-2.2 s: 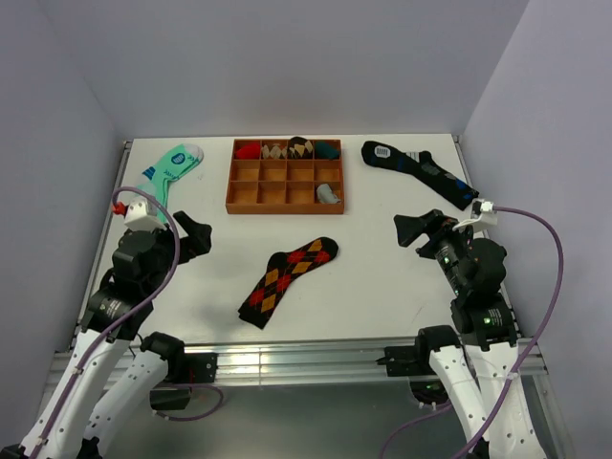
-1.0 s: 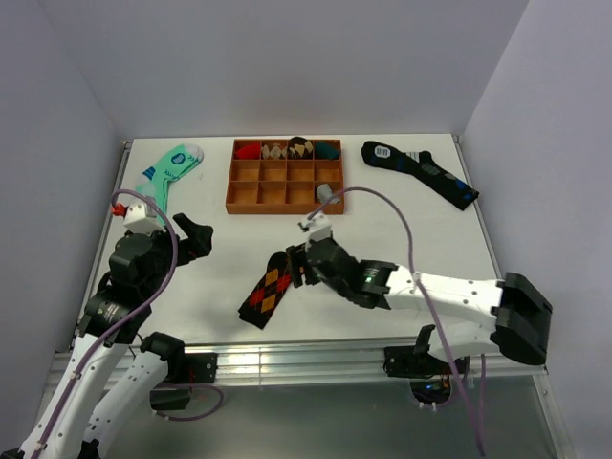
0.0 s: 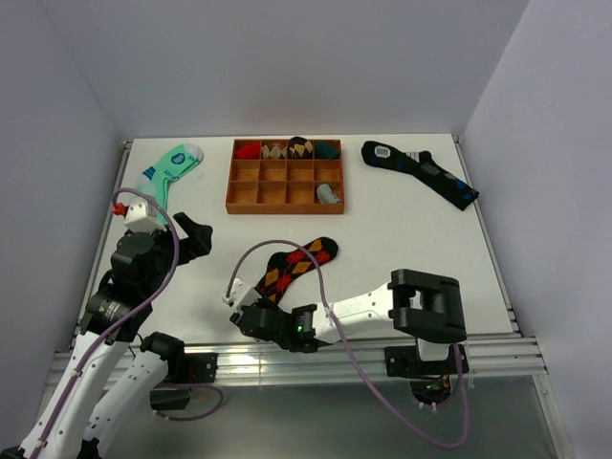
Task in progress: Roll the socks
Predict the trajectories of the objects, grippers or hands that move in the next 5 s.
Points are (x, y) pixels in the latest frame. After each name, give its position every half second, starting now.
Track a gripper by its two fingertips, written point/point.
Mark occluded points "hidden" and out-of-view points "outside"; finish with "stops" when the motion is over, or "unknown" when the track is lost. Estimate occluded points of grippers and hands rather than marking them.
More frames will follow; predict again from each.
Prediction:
black red and orange argyle socks: (286, 276) (286, 276) (286, 276) (285, 279) (283, 281) (284, 280) (286, 281) (288, 279) (289, 276) (288, 269) (285, 261)
robot's left gripper: (177, 236)/(209, 226) (178, 236)/(209, 226) (178, 236)/(209, 226) (179, 236)/(210, 227) (195, 239)/(222, 229) (239, 260)/(243, 258) (260, 261)/(260, 261) (267, 275)/(267, 275) stops
robot's right gripper: (247, 319)/(257, 306) (250, 325)/(258, 314) (251, 321)/(255, 316) (249, 314)/(250, 313) (254, 308)/(254, 308) (276, 301)/(276, 301) (288, 304)/(288, 304) (293, 302)/(293, 301) (295, 289)/(295, 289) (306, 253)/(307, 253) (300, 246)/(301, 246)

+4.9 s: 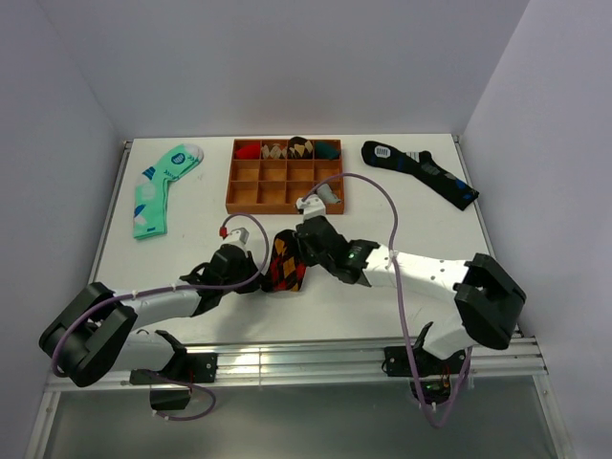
robot's left gripper: (265, 278)/(265, 278) (265, 279)/(265, 279) (267, 282)/(267, 282) (268, 285)/(268, 285) (264, 281)/(264, 281) (248, 248)/(248, 248) (253, 245)/(253, 245) (263, 239)/(263, 239) (267, 237)/(267, 237) (267, 240)/(267, 240) (263, 235)/(263, 235)
robot's right gripper: (302, 247)/(302, 246) (284, 225)/(284, 225) (292, 232)/(292, 232) (286, 226)/(286, 226) (285, 226)/(285, 226) (282, 227)/(282, 227) (282, 231)/(282, 231) (280, 228)/(280, 228) (278, 223)/(279, 223) (277, 224)/(281, 223) (272, 225)/(288, 218)

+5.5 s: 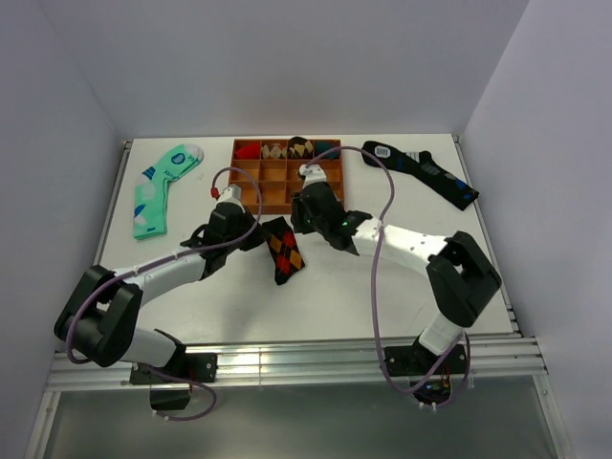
black red and orange argyle socks: (284, 250) (285, 250) (286, 249) (287, 247) (290, 246) (291, 250) (293, 255) (292, 257) (289, 258) (289, 261) (290, 270)
robot's left gripper: (269, 232)/(269, 232) (283, 237)/(283, 237) (286, 241)/(286, 241) (287, 243)/(287, 243) (291, 241)/(291, 241) (291, 238)/(291, 238) (285, 232)/(285, 232) (288, 231)/(288, 231) (293, 233)/(293, 233) (293, 234)/(293, 234) (292, 243)/(292, 243)
robot's right gripper: (292, 219)/(299, 217) (285, 255)/(287, 255) (287, 259)/(287, 259) (288, 256)/(288, 256) (293, 260)/(293, 260) (296, 263)/(296, 263) (299, 269)/(299, 269) (298, 271)/(298, 271) (286, 288)/(286, 288) (295, 283)/(296, 283) (302, 268)/(304, 268)

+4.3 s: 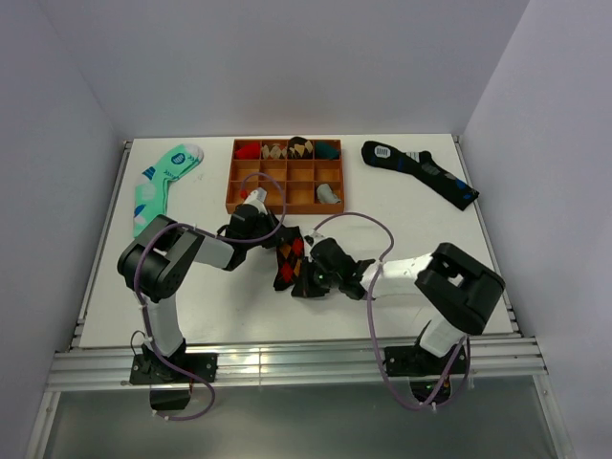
black red and orange argyle socks: (289, 258) (289, 266) (290, 274) (289, 278) stops
robot's left gripper: (293, 234)/(293, 234) (291, 237)/(291, 237) (293, 253)/(293, 253) (283, 244)/(291, 242) (265, 274)/(276, 272) (266, 282)/(278, 282) (264, 285)/(278, 286) (275, 294)/(291, 298) (272, 287)/(291, 293) (262, 274)/(279, 277) (263, 269)/(276, 269)
robot's right gripper: (292, 292)/(293, 292) (302, 271)/(303, 270) (299, 266)/(301, 266) (299, 279)/(300, 279) (294, 283)/(295, 283) (295, 286)/(296, 286) (295, 286)/(296, 285) (297, 287)/(298, 287) (292, 267)/(293, 267) (300, 277)/(303, 276) (305, 277)/(307, 276)

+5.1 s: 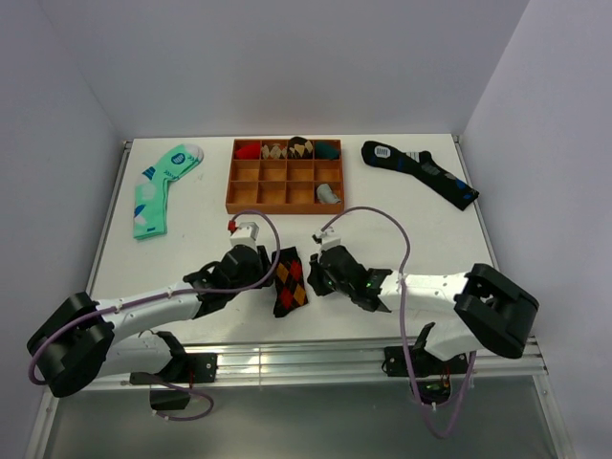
robot's left gripper: (264, 270)/(275, 269) (263, 279)/(269, 278) (267, 279)/(272, 278) (263, 272)/(271, 271) (267, 260)/(274, 259) (285, 254)/(292, 254) (289, 255)/(296, 255) stops
robot's right gripper: (308, 279)/(309, 279) (307, 295)/(308, 294) (300, 302)/(300, 302) (304, 294)/(306, 292) (288, 306)/(295, 299) (288, 306)/(294, 297) (282, 311)/(287, 302) (281, 308)/(286, 299) (278, 309)/(283, 300) (278, 304)/(283, 295) (278, 301)/(282, 292)

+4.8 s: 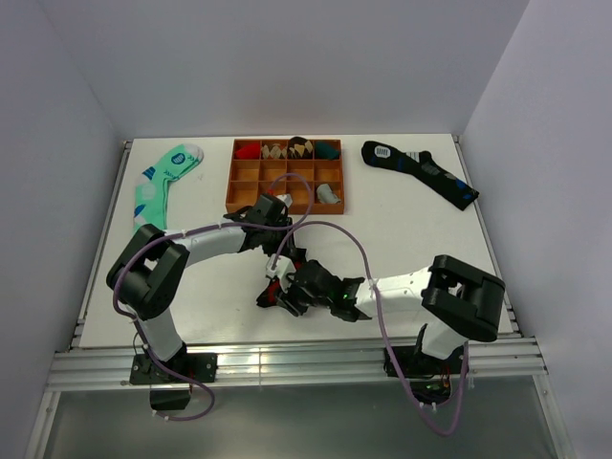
robot's left gripper: (291, 255)/(297, 255) (291, 255)/(297, 255) (291, 255)/(297, 255) (291, 255)/(297, 255) (292, 255)/(298, 254) (292, 254)/(299, 253) (293, 253)/(299, 252) (293, 253)/(299, 253) (289, 257)/(295, 256) (276, 260)/(285, 258) (274, 258)/(283, 256)
robot's right gripper: (278, 302)/(282, 293) (277, 300)/(282, 290) (275, 302)/(281, 290) (275, 304)/(283, 290) (272, 303)/(281, 289) (272, 300)/(281, 288) (272, 297)/(281, 286) (278, 294)/(282, 289) (282, 299)/(286, 296) (297, 318)/(300, 315) (289, 306)/(298, 296)

